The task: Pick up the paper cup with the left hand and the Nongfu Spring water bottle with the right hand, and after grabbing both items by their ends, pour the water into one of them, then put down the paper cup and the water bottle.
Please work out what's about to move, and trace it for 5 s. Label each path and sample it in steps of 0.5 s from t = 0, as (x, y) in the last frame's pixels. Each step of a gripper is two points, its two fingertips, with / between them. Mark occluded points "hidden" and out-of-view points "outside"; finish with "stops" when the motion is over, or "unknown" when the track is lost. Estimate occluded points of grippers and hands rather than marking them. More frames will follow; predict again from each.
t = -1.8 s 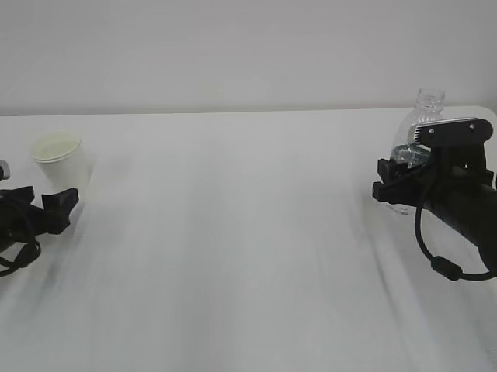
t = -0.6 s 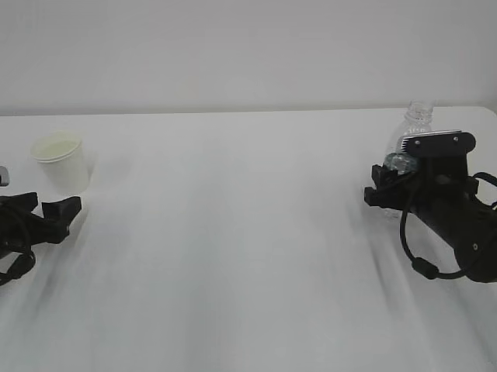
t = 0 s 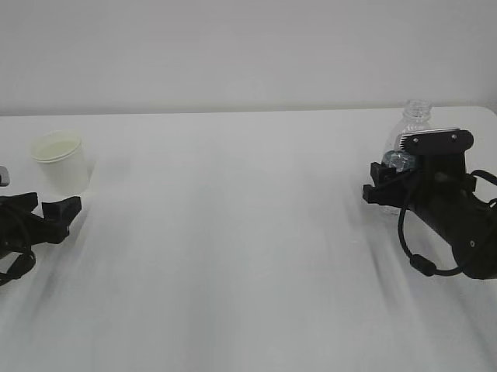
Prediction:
robot's left gripper: (40, 198)/(75, 201) (42, 199)/(77, 202) (43, 199)/(77, 202) (42, 197)/(76, 200) (35, 197)/(70, 200) (27, 186)/(63, 190) (8, 161)/(47, 165) outside/(22, 128) outside outside outside
robot's right gripper: (376, 172)/(407, 167) (371, 175)/(411, 170) (371, 178)/(411, 172) (373, 176)/(413, 171) (378, 192)/(419, 186) (389, 193)/(432, 186) (396, 174)/(440, 167) (404, 159)/(450, 151) (416, 145)/(465, 138) (439, 127)/(491, 119) (473, 119)/outside

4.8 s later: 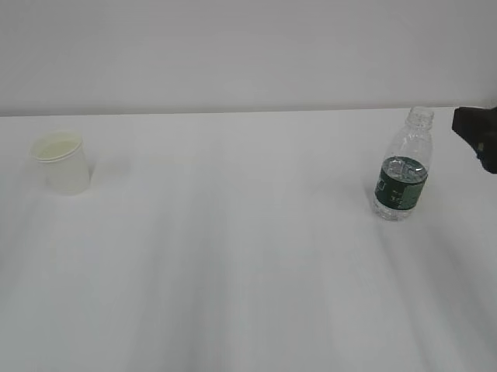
robot's right gripper: (461, 120)/outside (495, 128)/outside outside outside outside outside outside outside outside stops

